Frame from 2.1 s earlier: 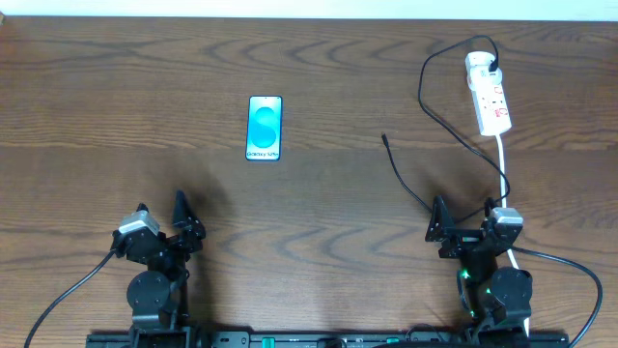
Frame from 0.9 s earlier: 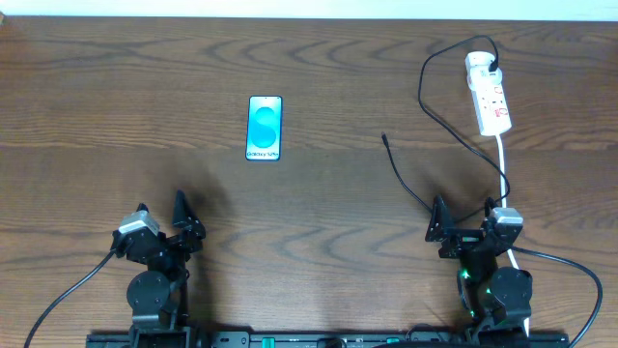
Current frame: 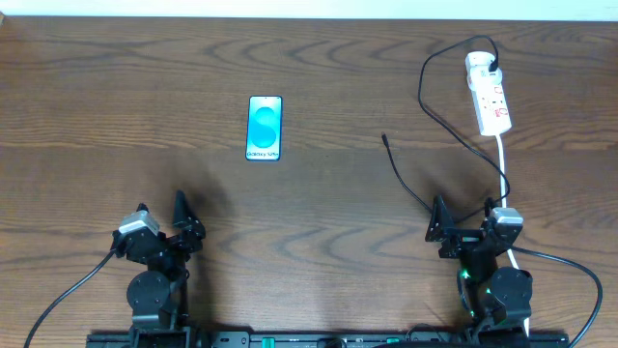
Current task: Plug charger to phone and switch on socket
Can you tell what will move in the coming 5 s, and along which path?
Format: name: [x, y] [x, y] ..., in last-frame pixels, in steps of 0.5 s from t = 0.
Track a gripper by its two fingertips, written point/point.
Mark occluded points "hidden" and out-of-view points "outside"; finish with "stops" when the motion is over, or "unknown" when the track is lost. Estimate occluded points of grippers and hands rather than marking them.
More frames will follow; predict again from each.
robot's left gripper: [139, 207]/[175, 197] [139, 207]/[175, 197] [140, 207]/[176, 197] [133, 174]/[174, 168] [166, 91]/[205, 88] [160, 84]/[213, 82] [160, 68]/[213, 65] [211, 61]/[259, 63] [223, 80]/[269, 82] [227, 94]/[271, 95] [237, 101]/[280, 103]

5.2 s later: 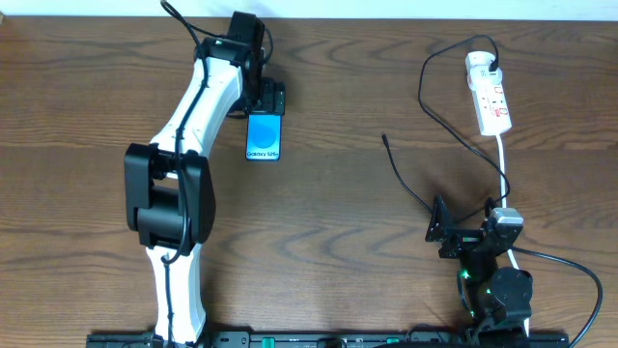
robot's left gripper: [238, 108]/[281, 110] [240, 114]/[281, 116] [244, 115]/[285, 117] [245, 116]/[286, 118] [248, 122]/[288, 124] [249, 120]/[289, 123] [251, 118]/[291, 121] [251, 118]/[291, 121] [251, 119]/[291, 122] stops

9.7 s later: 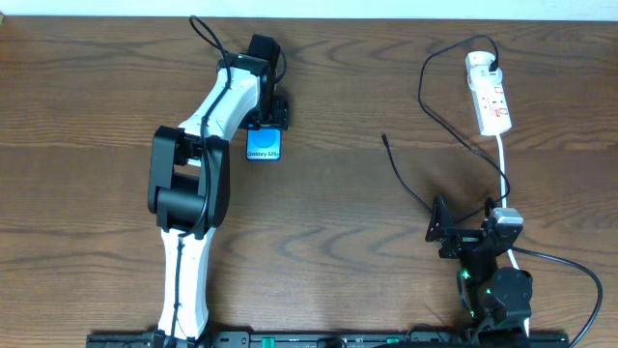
blue-screen smartphone: [265, 128] [265, 129] [266, 118] [267, 106] [267, 96] [267, 87] [267, 80] [268, 77] [269, 74] [267, 73] [253, 76]
robot's left gripper: [254, 125]/[284, 128] [254, 126]/[283, 128] [253, 112]/[283, 115] [264, 103]/[295, 102] [251, 96]/[276, 78] [261, 96]/[277, 67] [272, 96]/[282, 63] [265, 91]/[271, 55] [270, 90]/[274, 53] [270, 90]/[274, 53] [253, 92]/[264, 59]

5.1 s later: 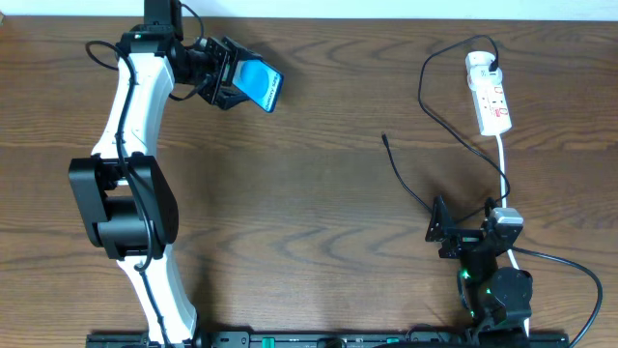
blue-screen smartphone: [250, 76] [246, 92] [248, 95] [250, 98] [252, 101] [252, 101] [255, 97] [262, 93] [269, 89] [276, 86] [279, 83]
robot's left gripper: [249, 93]/[261, 62] [239, 104]/[259, 78] [239, 110]/[263, 87] [239, 108]/[262, 85] [239, 108]/[262, 85] [239, 108]/[262, 85] [243, 104]/[265, 79] [260, 100]/[279, 73] [270, 100]/[287, 72] [274, 99]/[290, 69] [279, 101]/[290, 67]
robot's right gripper: [438, 197]/[485, 199] [438, 197]/[485, 199] [442, 195]/[489, 198] [443, 180]/[494, 183] [418, 107]/[469, 103] [395, 72]/[439, 72] [383, 77]/[415, 97] [379, 80]/[408, 107] [342, 78]/[368, 94] [319, 88]/[345, 99] [315, 89]/[343, 98]

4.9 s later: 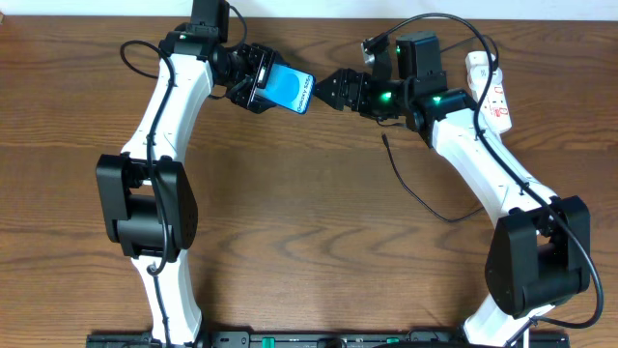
robot's right gripper: [314, 89]/[343, 99] [305, 89]/[335, 95] [297, 89]/[327, 93] [297, 92]/[319, 95] [295, 88]/[316, 90] [287, 89]/[303, 89] [286, 88]/[300, 89] stops

